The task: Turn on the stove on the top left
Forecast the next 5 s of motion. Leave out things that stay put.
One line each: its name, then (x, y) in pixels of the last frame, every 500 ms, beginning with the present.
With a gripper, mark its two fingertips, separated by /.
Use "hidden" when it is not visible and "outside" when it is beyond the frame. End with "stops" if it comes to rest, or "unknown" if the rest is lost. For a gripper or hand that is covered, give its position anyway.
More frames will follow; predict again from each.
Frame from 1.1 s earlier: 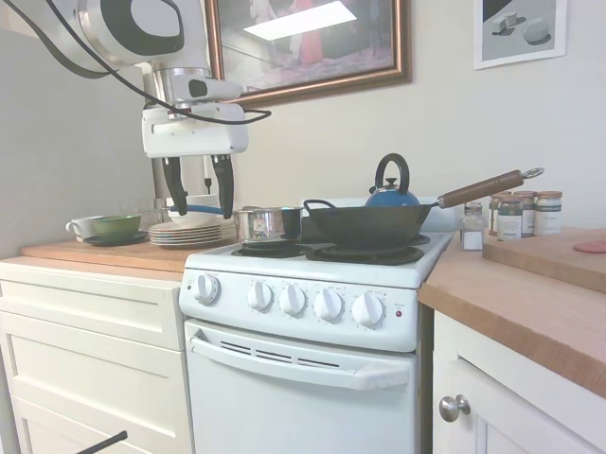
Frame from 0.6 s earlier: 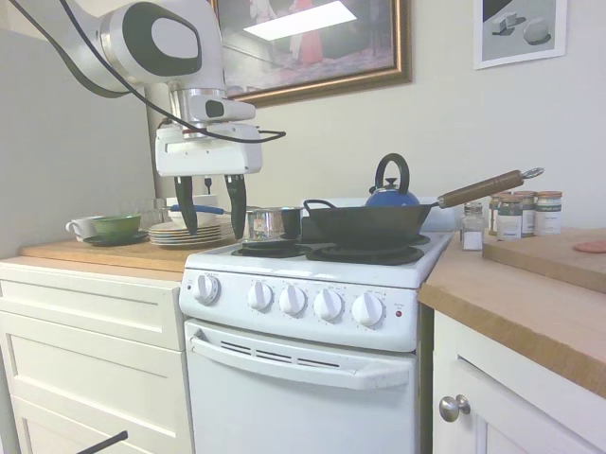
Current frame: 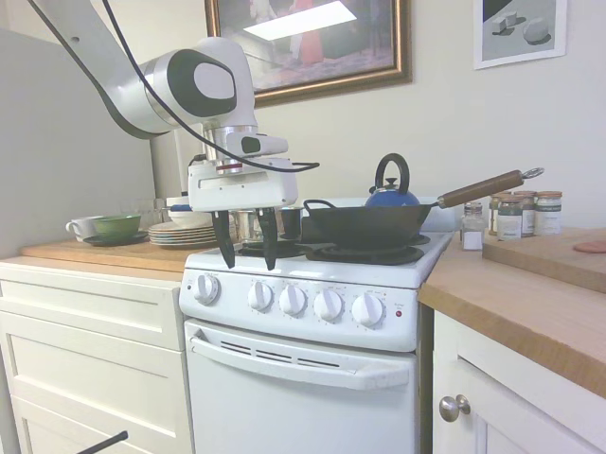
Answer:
gripper: (267, 264)/(234, 262) (271, 269)/(254, 269) (268, 273)/(266, 273) (278, 280)/(278, 280) (285, 287)/(285, 287) (288, 286)/(288, 286) (293, 280)/(293, 280) (290, 289)/(290, 289) (287, 287)/(287, 287) (281, 290)/(281, 290) (279, 292)/(279, 292)

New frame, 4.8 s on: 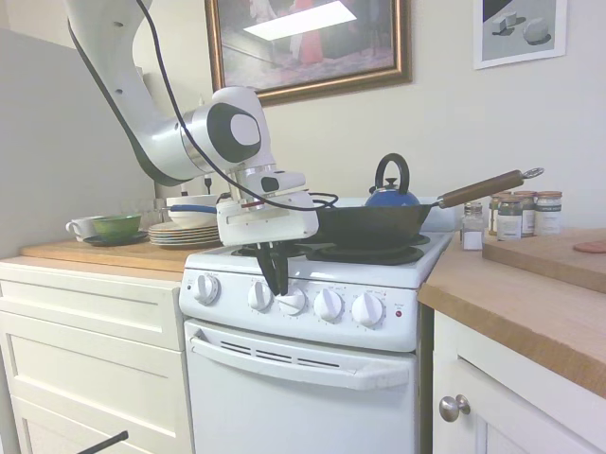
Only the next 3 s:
gripper: (280, 290)/(280, 290) (279, 305)/(279, 305) (278, 304)/(278, 304) (264, 278)/(264, 278) (256, 281)/(254, 281) (262, 277)/(246, 276) (268, 269)/(234, 266)

